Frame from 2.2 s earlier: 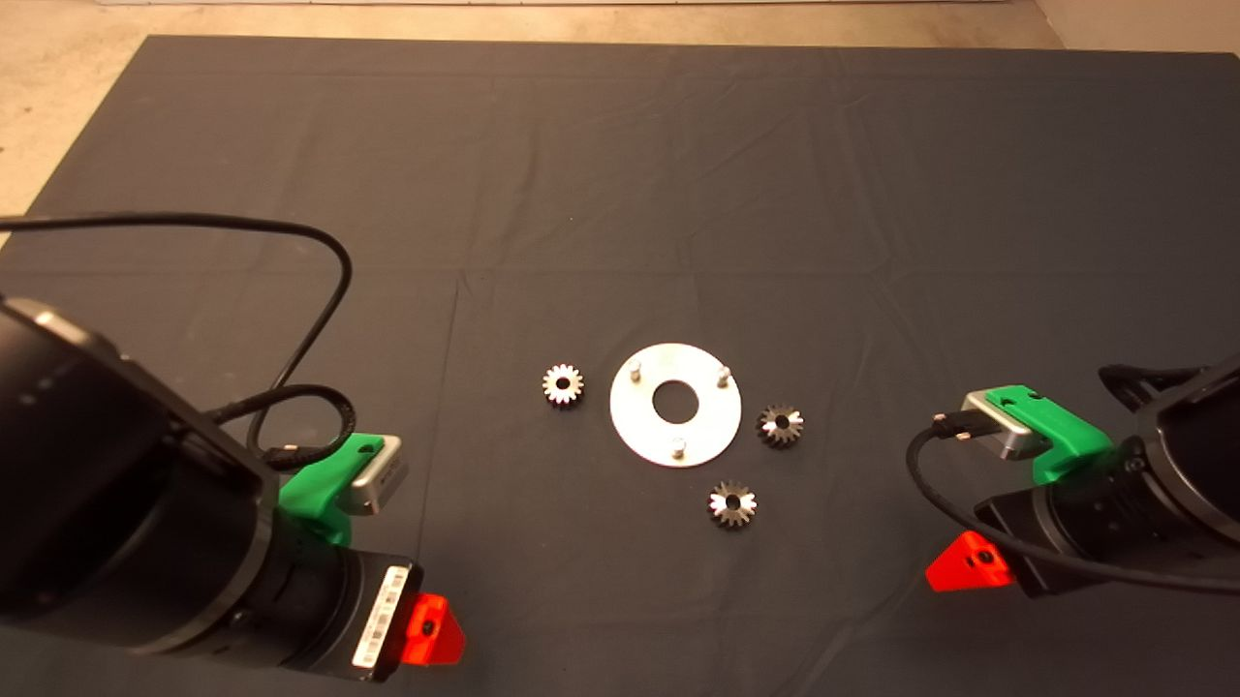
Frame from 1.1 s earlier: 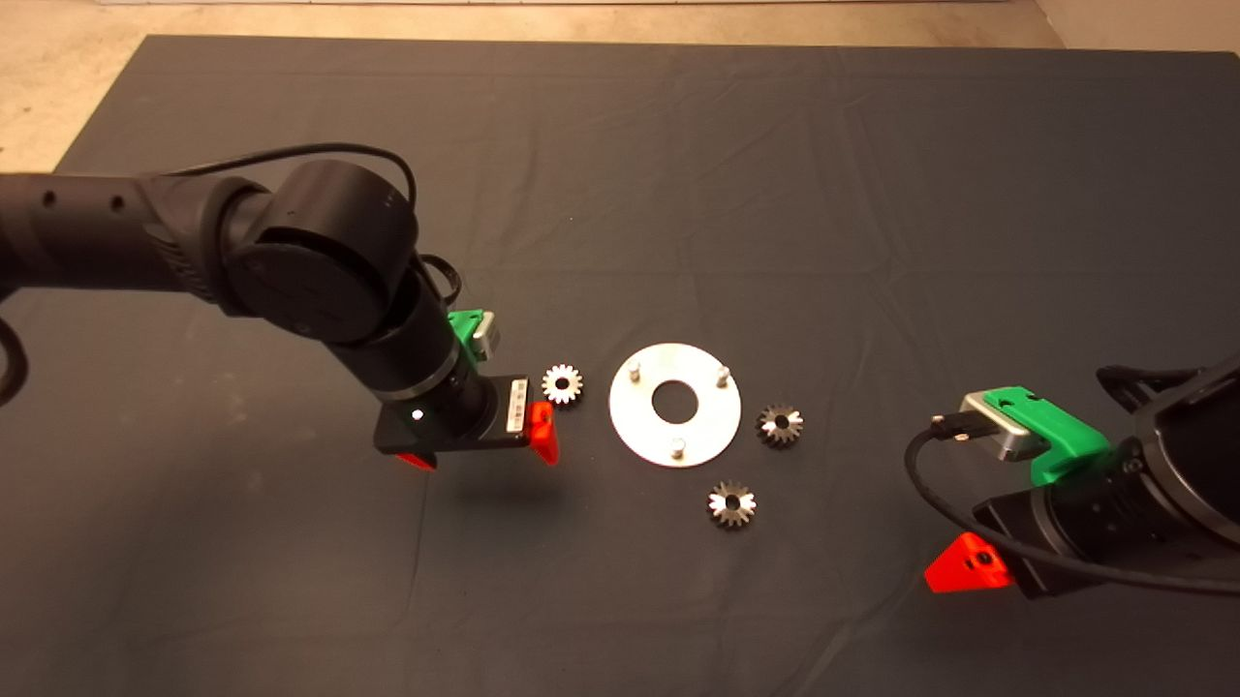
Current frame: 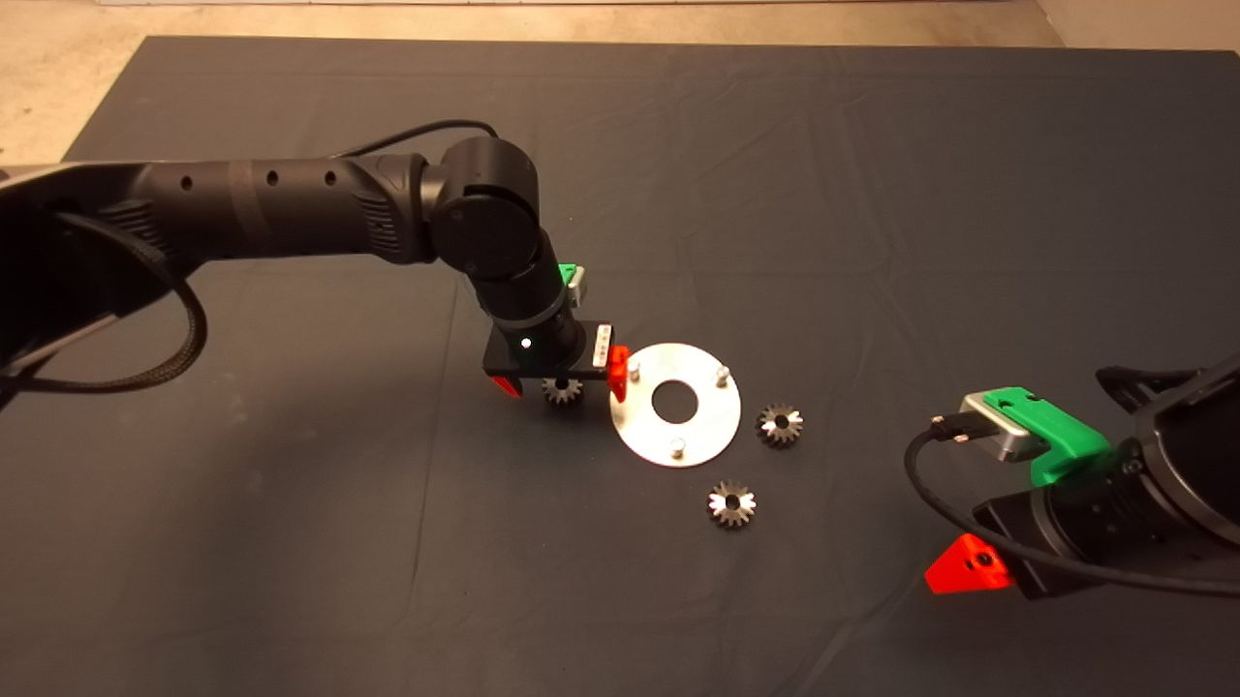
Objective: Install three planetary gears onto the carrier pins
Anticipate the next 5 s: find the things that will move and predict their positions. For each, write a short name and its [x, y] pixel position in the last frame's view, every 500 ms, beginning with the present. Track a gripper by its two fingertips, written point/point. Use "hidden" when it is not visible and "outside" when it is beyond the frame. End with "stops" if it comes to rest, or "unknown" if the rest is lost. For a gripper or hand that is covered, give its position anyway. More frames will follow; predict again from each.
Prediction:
robot's left gripper: [532, 390]/[617, 392] [515, 383]/[600, 389] [529, 372]/[611, 381] [529, 393]/[608, 402] [529, 389]/[602, 398] [527, 381]/[592, 389] [550, 384]/[607, 393] [558, 385]/[605, 393] [560, 386]/[599, 392] stops

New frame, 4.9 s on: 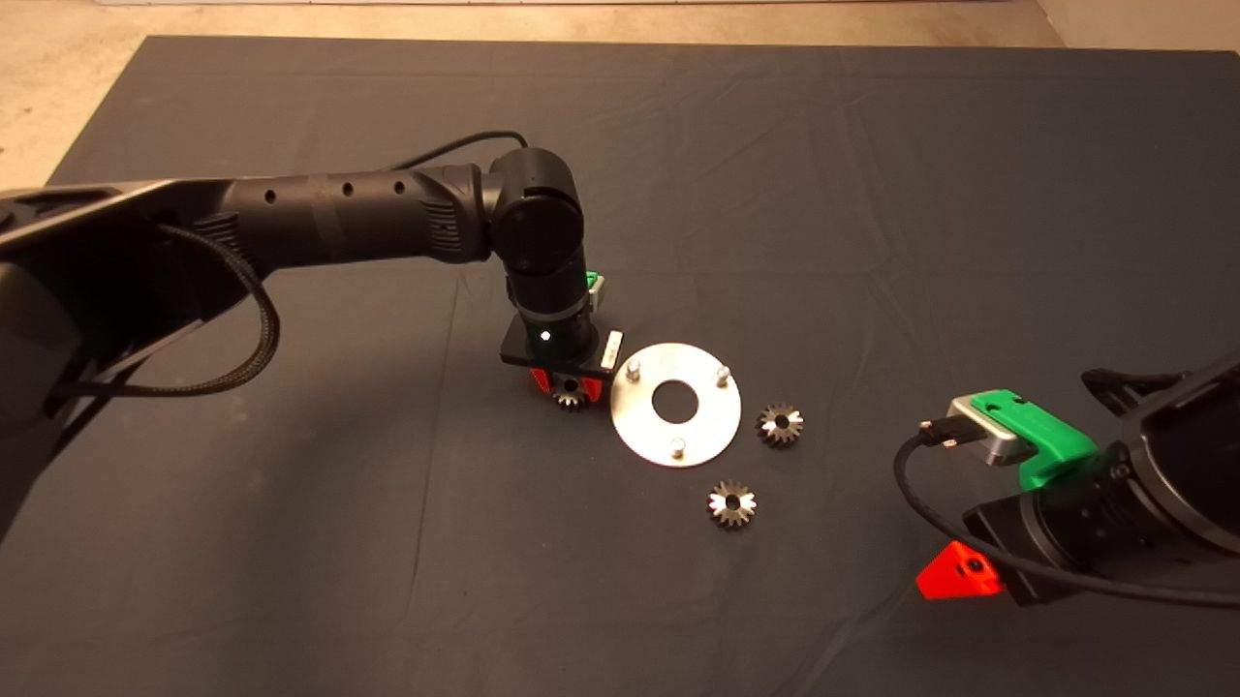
small silver gear: [570, 387] [565, 387] [556, 356] [576, 359] [608, 370] [611, 364] [614, 358] [617, 349] [631, 312] [632, 326] [630, 336]
robot's left gripper: [563, 386]/[593, 391] [559, 385]/[586, 389] [553, 358]/[581, 357] [575, 362]/[603, 358] [601, 369]/[629, 365] [613, 371]/[642, 368] [601, 352]/[628, 350] [615, 348]/[642, 347] [628, 319]/[657, 319] [628, 325]/[656, 324] [622, 345]/[650, 345]
robot's right gripper: [929, 583]/[1027, 560] [927, 584]/[1026, 560] [927, 584]/[1025, 560] [927, 584]/[1025, 560] [935, 580]/[1035, 560] [952, 574]/[1055, 561] stops

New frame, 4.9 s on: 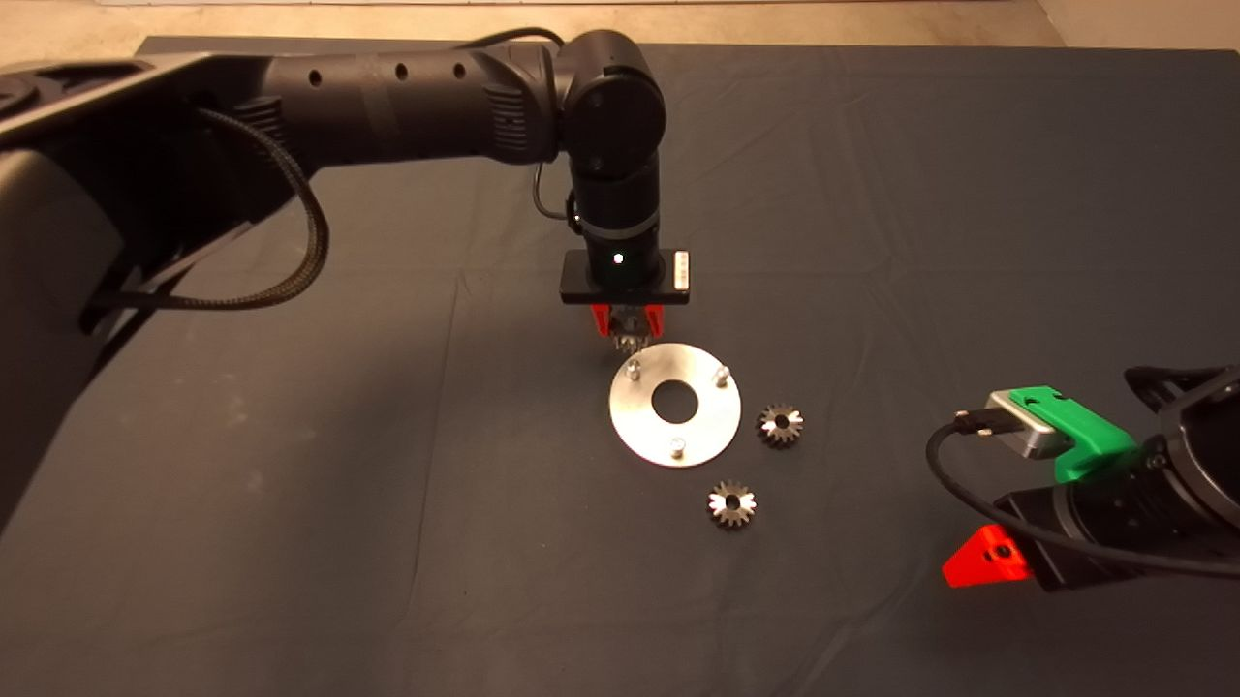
small silver gear: [630, 331] [630, 349] [635, 363] [636, 370] [635, 368] [633, 363] [632, 363] [632, 370] stops
robot's left gripper: [623, 334]/[651, 333] [623, 348]/[652, 348] [630, 367]/[657, 367] [627, 366]/[655, 366] [627, 364]/[654, 365] [627, 362]/[654, 363] [626, 357]/[653, 359] [626, 368]/[652, 371] stops

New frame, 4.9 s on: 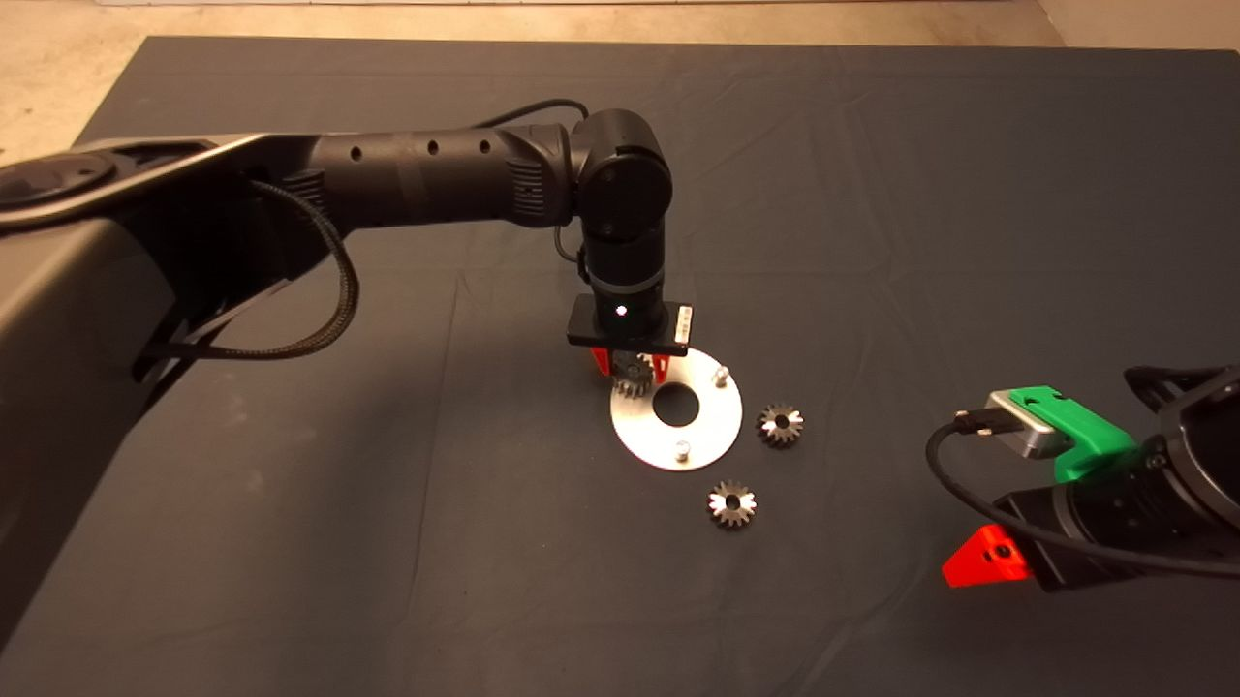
robot's left gripper: [621, 370]/[659, 374] [593, 280]/[647, 288] [457, 367]/[528, 379] [308, 504]/[406, 516] [304, 537]/[407, 539] [302, 544]/[405, 547] [300, 543]/[403, 547] [300, 543]/[403, 547] [287, 545]/[391, 546] stops
robot's right gripper: [954, 573]/[1058, 561] [954, 573]/[1058, 561] [953, 572]/[1055, 558] [899, 538]/[987, 508] [838, 482]/[910, 442] [803, 473]/[863, 424] [795, 467]/[846, 411] [790, 452]/[828, 386] [782, 462]/[819, 396] [788, 462]/[826, 399] [793, 450]/[836, 390]

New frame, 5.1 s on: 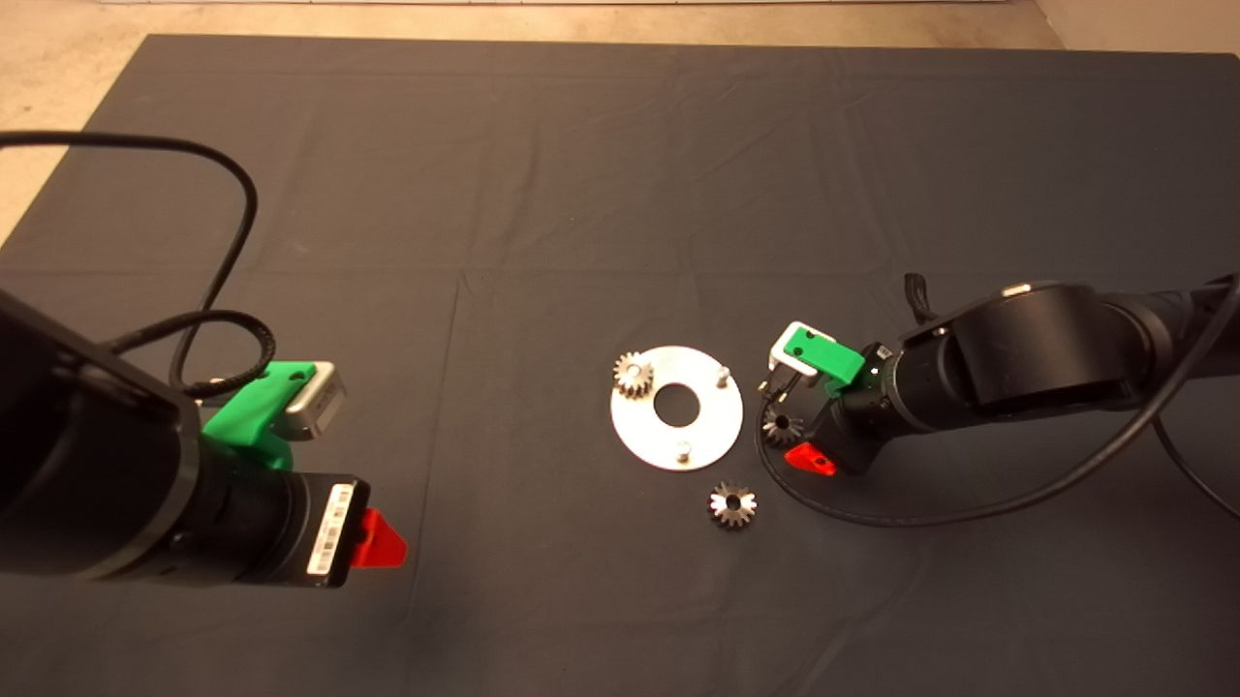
robot's right gripper: [792, 448]/[837, 390] [789, 444]/[840, 392] [787, 446]/[839, 396] [778, 437]/[830, 389] [765, 432]/[816, 385] [749, 431]/[800, 384] [750, 438]/[800, 391] [756, 435]/[802, 392] [758, 434]/[801, 394] [759, 446]/[800, 406] [776, 441]/[813, 406]

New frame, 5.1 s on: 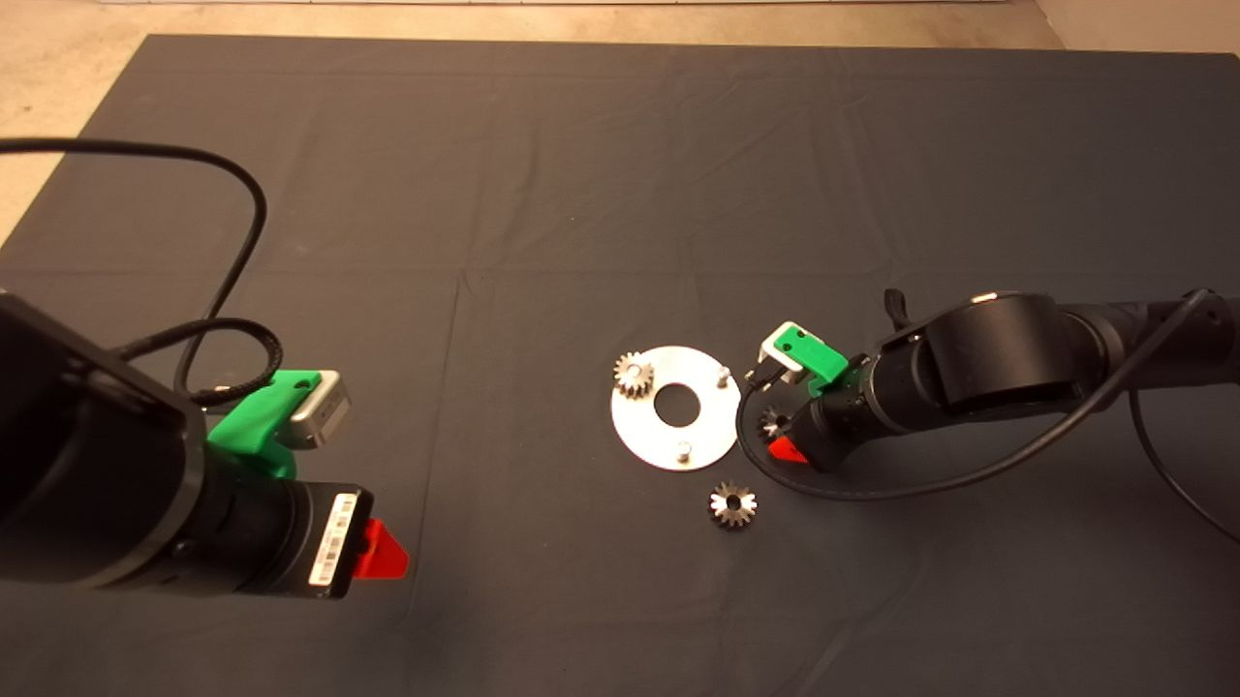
robot's right gripper: [775, 440]/[813, 406] [773, 439]/[807, 407] [774, 438]/[805, 409] [770, 442]/[800, 413] [767, 444]/[798, 415] [756, 433]/[787, 404] stops

